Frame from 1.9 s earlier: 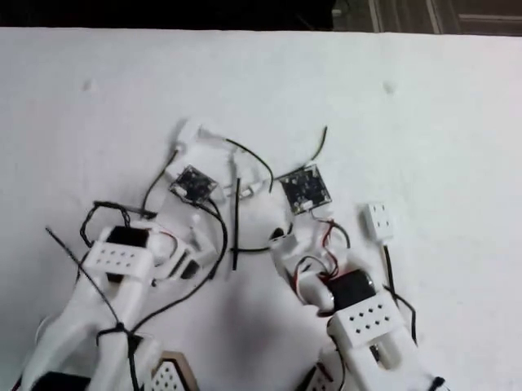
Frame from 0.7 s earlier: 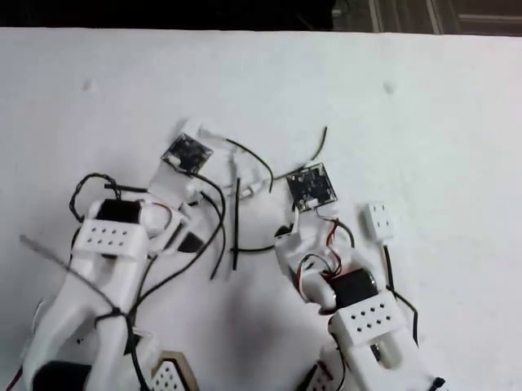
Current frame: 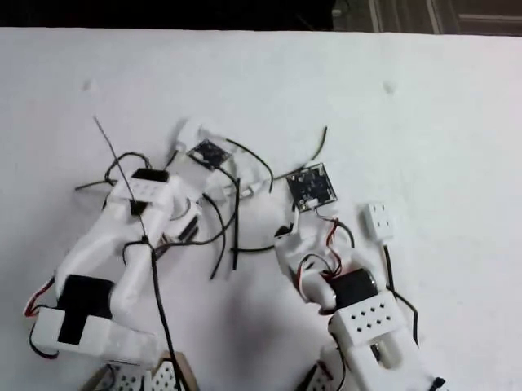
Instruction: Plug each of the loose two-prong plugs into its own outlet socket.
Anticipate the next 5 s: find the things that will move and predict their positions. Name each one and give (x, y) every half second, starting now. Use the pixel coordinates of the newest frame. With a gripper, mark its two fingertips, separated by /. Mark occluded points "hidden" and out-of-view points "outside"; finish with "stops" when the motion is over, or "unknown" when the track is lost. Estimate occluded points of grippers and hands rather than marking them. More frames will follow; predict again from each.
white plug with black cord: (122, 182) (86, 128) (98, 93) (103, 118) (106, 132) (106, 130) (106, 130) (106, 130) (106, 130) (106, 130) hidden
white socket with black cord: (201, 200) (201, 200) (201, 200) (201, 200) (201, 200) (196, 201) (189, 202) (189, 202) (188, 201) (170, 190) (134, 180)
left gripper: (153, 232)/(162, 250) (144, 159)/(148, 178) (142, 134)/(152, 149) (145, 135)/(174, 155) (156, 151)/(197, 166) (169, 173)/(203, 178) (168, 173)/(192, 180) (166, 174)/(194, 182) (165, 177)/(196, 187) (157, 166)/(181, 175) (137, 158)/(156, 164)

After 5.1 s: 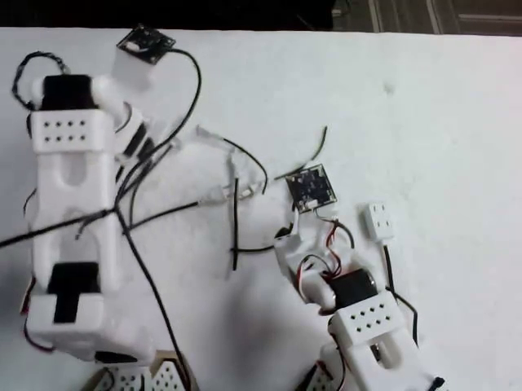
white socket with black cord: (126, 178) (132, 172) (145, 165) stops
white socket with black cord: hidden hidden hidden (135, 253) (141, 250) (151, 246) (157, 245) (151, 254) hidden (151, 254) (154, 252)
left gripper: (133, 156)/(151, 162) (134, 167)/(151, 174) (129, 200)/(154, 203) (121, 207)/(143, 206) (125, 215)/(143, 216) (136, 222)/(151, 231) (148, 230)/(162, 246) (162, 237)/(177, 260) (162, 234)/(178, 264) (166, 241)/(193, 273) (165, 235)/(197, 257)

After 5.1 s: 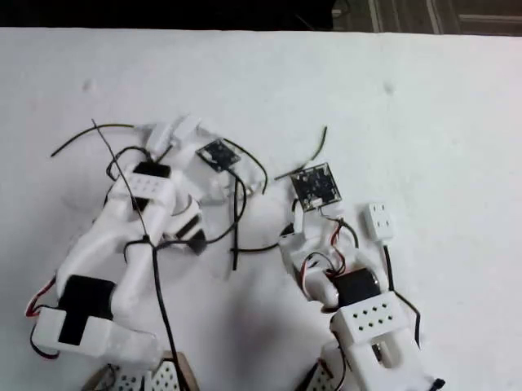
white socket with black cord: (155, 251) (159, 249) (157, 249) (157, 249) (161, 240) (163, 235) (161, 248) (165, 268) (171, 271) (175, 265) (187, 258)
left gripper: (164, 233)/(197, 253) (166, 234)/(184, 245) (166, 232)/(197, 247) (163, 226)/(198, 253) (170, 226)/(202, 246) (173, 225)/(196, 237) (169, 239)/(186, 254) (173, 267)/(195, 286) (175, 269)/(199, 291) (170, 250)/(193, 277) (169, 243)/(190, 271)

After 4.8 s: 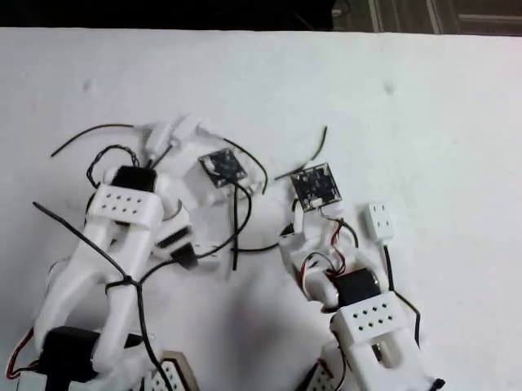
white socket with black cord: (178, 261) (200, 254) (184, 268) (181, 272) stops
white socket with black cord: (383, 243) (383, 243) (383, 243) (383, 243) (383, 243) (380, 247) (375, 252) (371, 257) (346, 253) (321, 248) (333, 241)
left gripper: (167, 239)/(189, 268) (171, 248)/(190, 275) (172, 256)/(190, 274) (171, 252)/(198, 270) (132, 249)/(162, 265) (124, 254)/(151, 268) (125, 261)/(148, 274) (126, 268)/(146, 279) stops
right gripper: (296, 224)/(285, 228) (296, 224)/(285, 228) (296, 224)/(285, 228) (296, 224)/(285, 228) (307, 231)/(292, 236) (331, 234)/(313, 237) (358, 236)/(338, 237) (385, 238)/(363, 236) (365, 242)/(346, 231) (345, 245)/(329, 226) (359, 239)/(342, 217)

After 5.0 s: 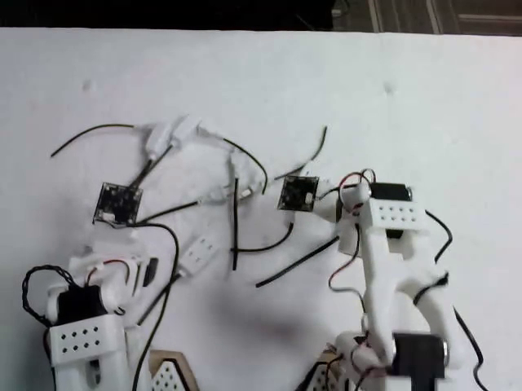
white socket with black cord: (333, 241) (329, 238) (325, 233) (299, 226) (300, 242) stops
white socket with curved black cord: (291, 207) (291, 207) (290, 206) (286, 195) stops
white plug with black cord: (284, 173) (284, 173) (284, 173) (284, 173) (284, 173) (284, 173) (284, 173) (284, 173) (283, 172) (278, 169) (272, 166)
right gripper: (359, 239)/(342, 217) (356, 235)/(341, 209) (347, 235)/(334, 209) (321, 232)/(305, 213) (319, 246)/(308, 224) (294, 231)/(279, 218) (270, 216)/(250, 212) (255, 186)/(233, 181) (255, 176)/(235, 170) (252, 178)/(233, 170) (249, 181)/(230, 173)

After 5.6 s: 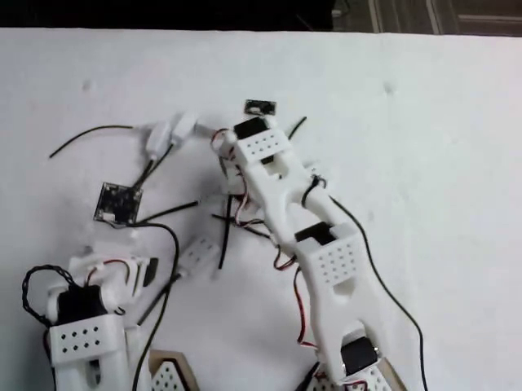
white socket with black cord: (300, 246) (304, 249) (308, 251) (310, 253) (310, 253) (307, 252) (307, 251) (307, 252) hidden hidden hidden
white plug with black cord: (265, 162) (285, 174) (306, 187) (312, 201) (308, 209) (303, 209) (299, 205) (293, 201) hidden hidden hidden
left gripper: (126, 269)/(146, 281) (126, 269)/(146, 281) (126, 269)/(146, 281) (126, 269)/(146, 281) (126, 269)/(146, 281) (126, 269)/(146, 281) (126, 269)/(146, 281) (126, 269)/(146, 281) (146, 251)/(167, 271) (170, 229)/(193, 258) (189, 212)/(214, 248)
right gripper: (245, 184)/(226, 175) (280, 203)/(263, 200) (316, 222)/(299, 225) (323, 235)/(310, 224) (318, 238)/(308, 218) (315, 232)/(302, 216) (312, 222)/(299, 211) (311, 217)/(299, 211) (284, 224)/(271, 223) (250, 233)/(237, 237) (223, 240)/(210, 248)

